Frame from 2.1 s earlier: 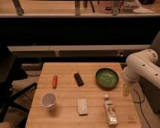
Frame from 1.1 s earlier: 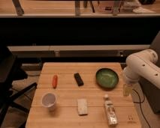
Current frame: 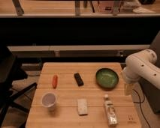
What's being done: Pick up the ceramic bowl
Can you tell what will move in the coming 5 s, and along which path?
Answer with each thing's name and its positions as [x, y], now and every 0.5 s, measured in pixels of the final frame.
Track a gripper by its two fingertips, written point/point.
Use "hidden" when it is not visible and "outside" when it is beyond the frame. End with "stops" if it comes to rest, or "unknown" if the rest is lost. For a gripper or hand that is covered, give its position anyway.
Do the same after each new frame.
robot's right gripper: [126, 92]/[120, 74] [127, 91]/[119, 73] [128, 90]/[119, 73] [128, 89]/[118, 72] [129, 88]/[118, 72] [129, 87]/[117, 72] [129, 87]/[116, 72] [129, 87]/[116, 73] [129, 87]/[116, 74] [129, 88]/[115, 75] [128, 88]/[115, 76]

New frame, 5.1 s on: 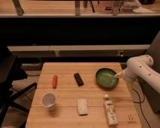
green ceramic bowl: [107, 79] [107, 79] [107, 79] [107, 79] [107, 79] [107, 79] [109, 80] [111, 80] [111, 79] stops
robot's right gripper: [128, 88]/[114, 76] [128, 89]/[114, 77] [127, 89]/[113, 78] [126, 90]/[113, 79] [126, 90]/[113, 79] [127, 91]/[113, 80] [123, 88]/[116, 83] [121, 86]/[120, 85] [122, 81]/[121, 80] [122, 78]/[121, 77] [121, 76]/[120, 76]

